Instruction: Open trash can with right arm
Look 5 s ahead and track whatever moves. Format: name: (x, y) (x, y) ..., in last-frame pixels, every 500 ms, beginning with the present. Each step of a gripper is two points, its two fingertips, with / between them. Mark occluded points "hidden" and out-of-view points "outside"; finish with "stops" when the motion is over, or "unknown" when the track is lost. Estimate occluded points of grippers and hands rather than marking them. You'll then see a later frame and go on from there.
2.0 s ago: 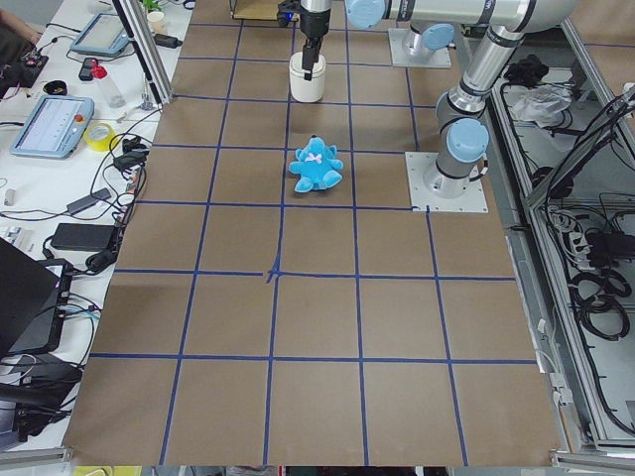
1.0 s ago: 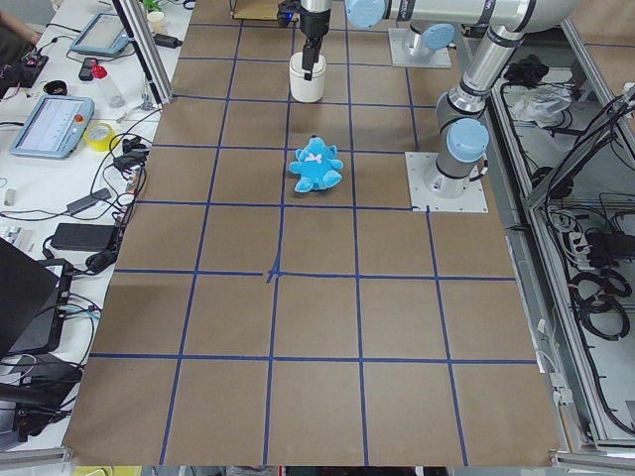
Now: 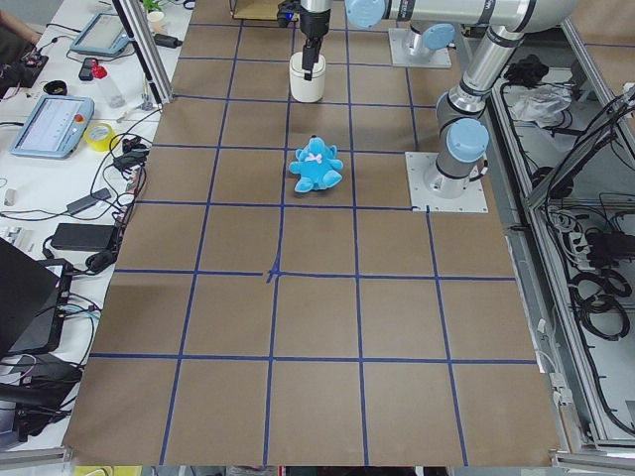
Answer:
robot's right gripper: outside outside outside outside outside outside (314, 9)/(314, 9) (316, 30)/(316, 30) (315, 43)/(315, 43) (314, 50)/(314, 50) (314, 55)/(314, 54)

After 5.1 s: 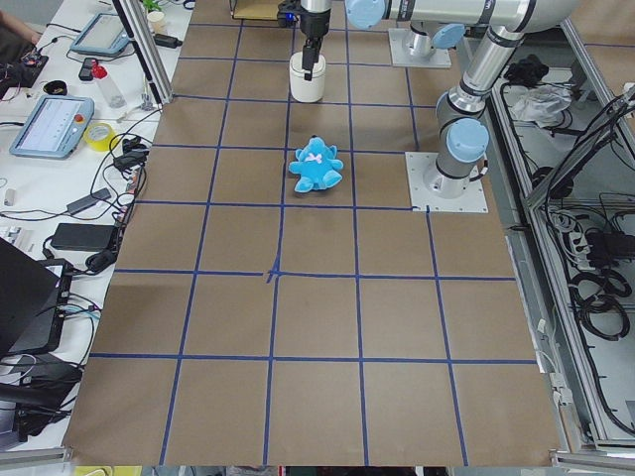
robot's right gripper: (314, 55)/(314, 55) (315, 56)/(315, 56) (315, 56)/(315, 56) (313, 49)/(313, 49) (313, 41)/(313, 41) (307, 32)/(307, 32) (297, 5)/(297, 3) outside outside stops

